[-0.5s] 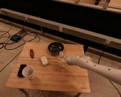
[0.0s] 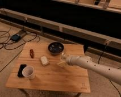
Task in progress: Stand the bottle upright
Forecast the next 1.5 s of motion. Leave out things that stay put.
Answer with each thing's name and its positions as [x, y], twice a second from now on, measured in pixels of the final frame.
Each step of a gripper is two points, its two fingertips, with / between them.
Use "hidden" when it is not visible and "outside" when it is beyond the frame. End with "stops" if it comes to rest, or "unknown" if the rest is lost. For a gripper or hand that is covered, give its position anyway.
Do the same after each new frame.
robot's right gripper: [58, 64]/[65, 56] [59, 63]/[66, 55] [60, 63]/[66, 54] [60, 62]/[66, 54]

